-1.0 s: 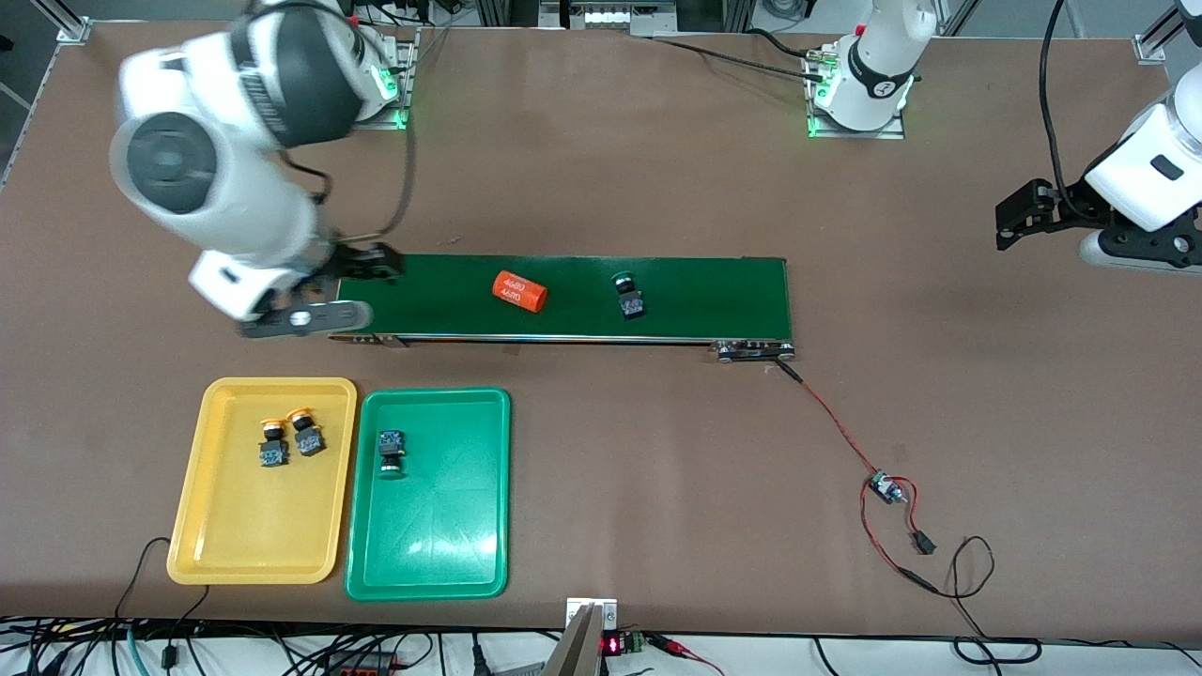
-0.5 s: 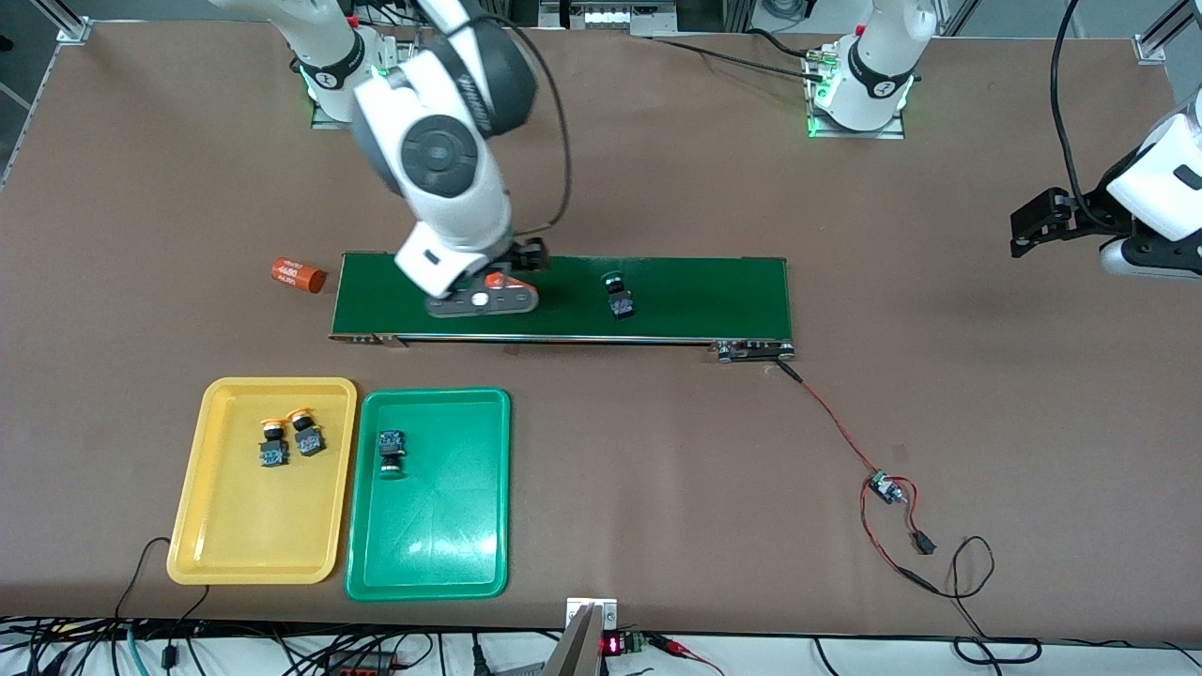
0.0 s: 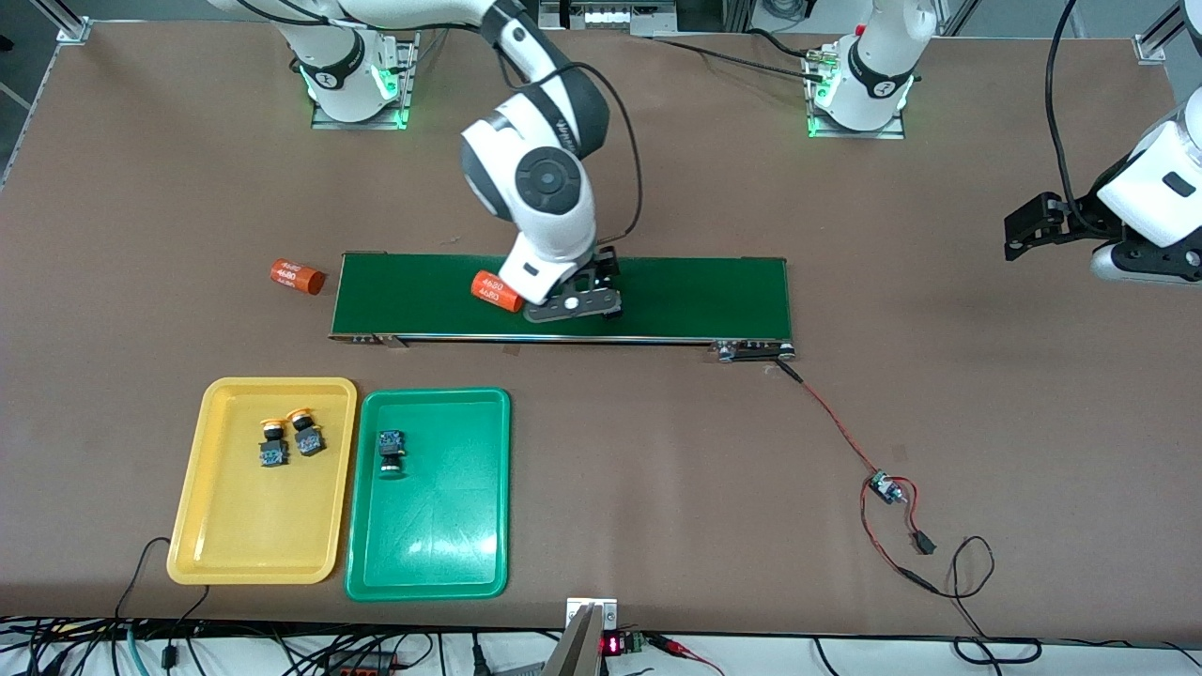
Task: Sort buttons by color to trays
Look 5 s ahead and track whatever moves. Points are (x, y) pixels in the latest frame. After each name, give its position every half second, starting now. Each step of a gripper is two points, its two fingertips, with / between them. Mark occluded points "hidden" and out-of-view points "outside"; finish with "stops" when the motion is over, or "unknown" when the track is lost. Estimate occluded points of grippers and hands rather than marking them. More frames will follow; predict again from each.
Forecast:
black push button with green cap: hidden hidden hidden hidden hidden (532, 351) (447, 421) (432, 454) (437, 461) stops
orange cylinder: (498, 291) (487, 290) (476, 290) (470, 289) hidden hidden (434, 291) (423, 289) (411, 289) (400, 289) (388, 289)
robot's right gripper: (540, 289)/(594, 281) (564, 283)/(616, 273) (554, 301)/(604, 292) (561, 314)/(582, 311) (565, 319)/(587, 315) (498, 370)/(523, 370) (429, 438)/(452, 441) (412, 473)/(434, 474) (411, 480)/(433, 480) (409, 476)/(444, 477) (377, 458)/(433, 459)

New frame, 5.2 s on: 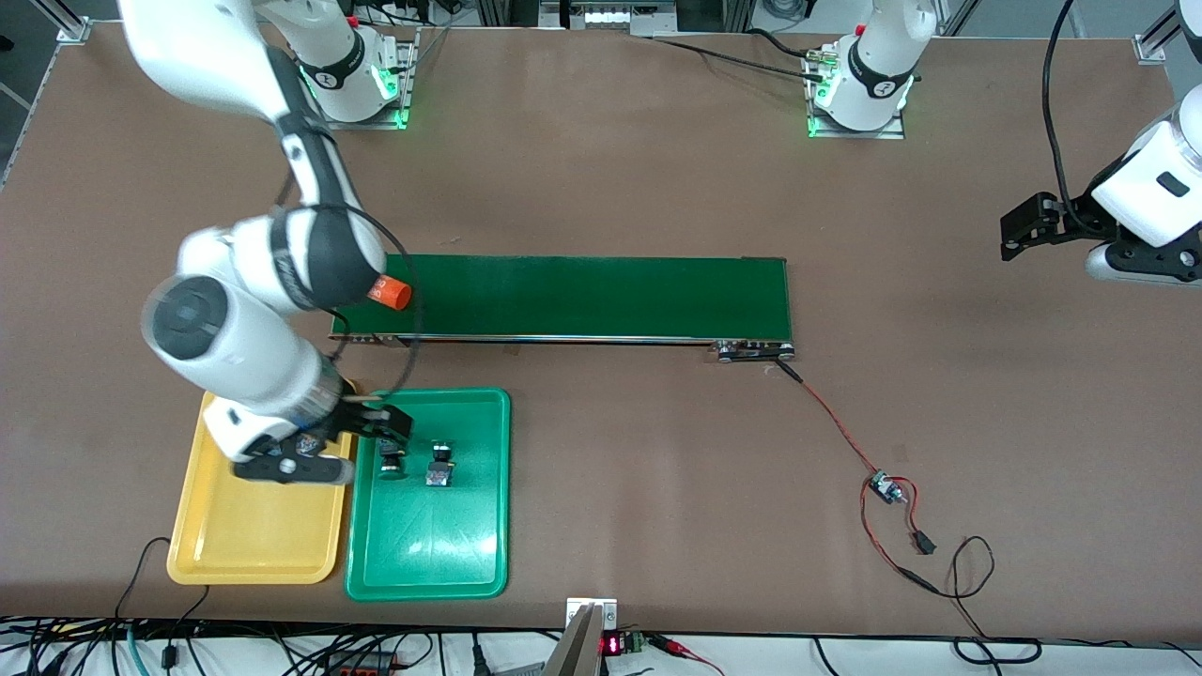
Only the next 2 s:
orange cylinder: (383, 289) (370, 287) (360, 287) (348, 287) (336, 289)
robot's right gripper: (336, 437)/(397, 440) (179, 390)/(248, 397) (38, 298)/(114, 302) (27, 273)/(104, 276) (44, 227)/(118, 230)

